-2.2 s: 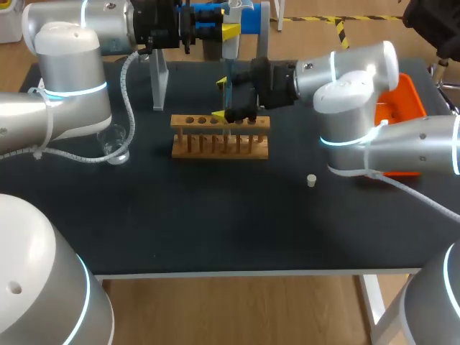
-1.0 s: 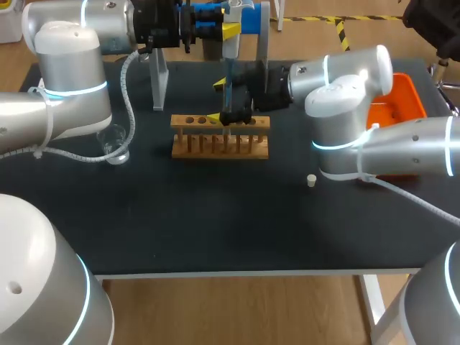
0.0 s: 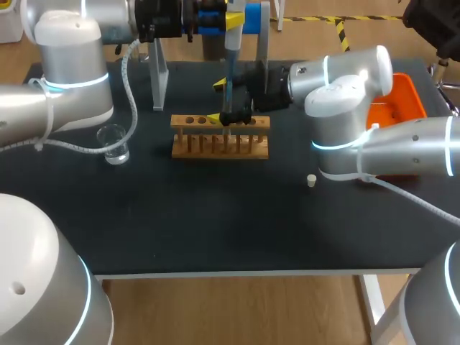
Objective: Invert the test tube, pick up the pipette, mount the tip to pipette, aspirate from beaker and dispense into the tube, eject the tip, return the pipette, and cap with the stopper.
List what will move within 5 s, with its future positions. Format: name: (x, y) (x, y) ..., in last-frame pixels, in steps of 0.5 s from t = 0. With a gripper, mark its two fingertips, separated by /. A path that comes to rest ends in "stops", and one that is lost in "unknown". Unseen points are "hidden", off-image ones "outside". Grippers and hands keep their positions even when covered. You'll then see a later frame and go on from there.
white and blue pipette: (234, 27) (235, 22) (236, 17) (237, 12) (241, 3) (225, 23) (215, 52) (230, 98) (241, 112) stops
clear pipette tip: (228, 92) (228, 89) (228, 86) (228, 83) (227, 79) (211, 95) (202, 120) (221, 158) (236, 172) (238, 175) (237, 176)
robot's left gripper: (244, 6)/(245, 14) (246, 1)/(246, 9) outside/(248, 4) outside outside outside (223, 27)/(225, 37) (240, 79)/(242, 89) (251, 91)/(254, 100) stops

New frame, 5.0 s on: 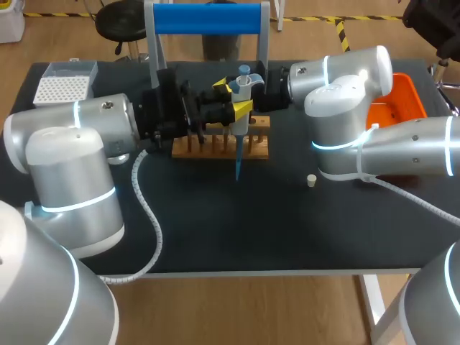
robot's right gripper: (206, 118)/(211, 90) (213, 116)/(218, 89) (235, 115)/(239, 88) (257, 110)/(261, 84) (277, 116)/(279, 88) (276, 128)/(277, 100) (268, 132)/(266, 101) (257, 133)/(252, 102) (246, 133)/(240, 102) (237, 130)/(232, 103) (233, 126)/(229, 105)

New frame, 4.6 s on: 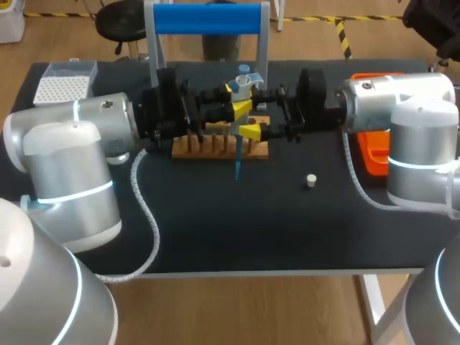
white and blue pipette: (241, 114) (241, 114) (241, 114) (241, 114) (241, 114) (244, 114) (253, 112) (262, 111) (273, 109) (285, 106) (296, 104)
clear pipette tip: (237, 176) (237, 176) (237, 176) (236, 178) (237, 178) (239, 177) (246, 176) (254, 174) (265, 171) (275, 168) (286, 165)
robot's left gripper: (248, 92)/(251, 101) (248, 92)/(251, 101) (248, 92)/(251, 101) (248, 92)/(252, 101) (248, 92)/(252, 101) (245, 83)/(255, 110) stops
robot's right gripper: (236, 129)/(231, 104) (232, 126)/(228, 106) (230, 124)/(227, 109) (229, 121)/(227, 112) (229, 121)/(227, 112) (230, 121)/(228, 112) (237, 120)/(235, 112) (250, 117)/(247, 109) (271, 117)/(268, 108) (283, 113)/(280, 104) (286, 111)/(283, 103)

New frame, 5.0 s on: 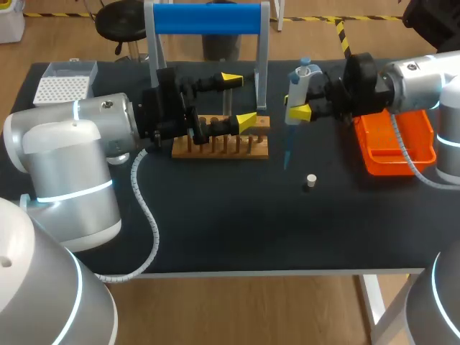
white and blue pipette: (296, 104) (296, 104) (317, 94) (364, 73) (398, 64) (422, 61) (432, 62) (436, 63) stops
clear pipette tip: (286, 165) (286, 165) (302, 156) (344, 132) (374, 122) (394, 118) (402, 119) (406, 119) stops
robot's right gripper: (286, 111)/(283, 103) (286, 111)/(282, 103) (308, 101)/(304, 92) (354, 79)/(350, 71) (391, 67)/(388, 59) (416, 67)/(412, 59) (426, 67)/(421, 59) (429, 69)/(425, 61) stops

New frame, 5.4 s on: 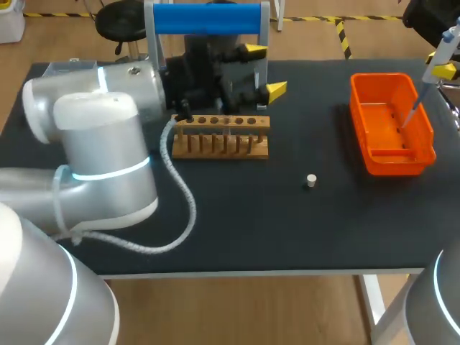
robot's left gripper: (267, 53)/(284, 84) (318, 29)/(337, 58) (379, 12)/(397, 40) (413, 13)/(424, 27) (423, 20)/(423, 20) (429, 23)/(429, 23) (434, 26)/(434, 26) (444, 19)/(444, 19) (444, 18)/(444, 18) (449, 20)/(449, 20) (450, 21)/(450, 21)

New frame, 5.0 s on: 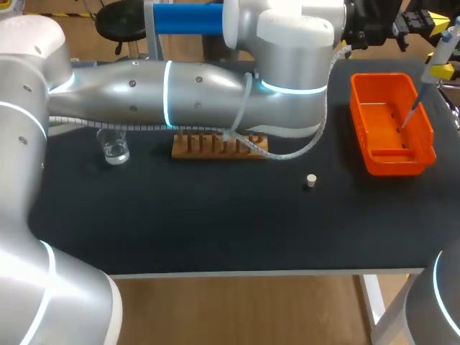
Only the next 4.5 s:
clear pipette tip: (407, 119) (407, 119) (407, 119) (407, 120) (406, 120) (406, 122) (406, 122) (400, 132) (390, 149) hidden
robot's left gripper: (450, 21)/(450, 21) (455, 22)/(455, 22) (456, 25)/(456, 25) (455, 27)/(455, 27) (457, 30)/(457, 30) (456, 32)/(456, 32) (454, 30)/(454, 30) stops

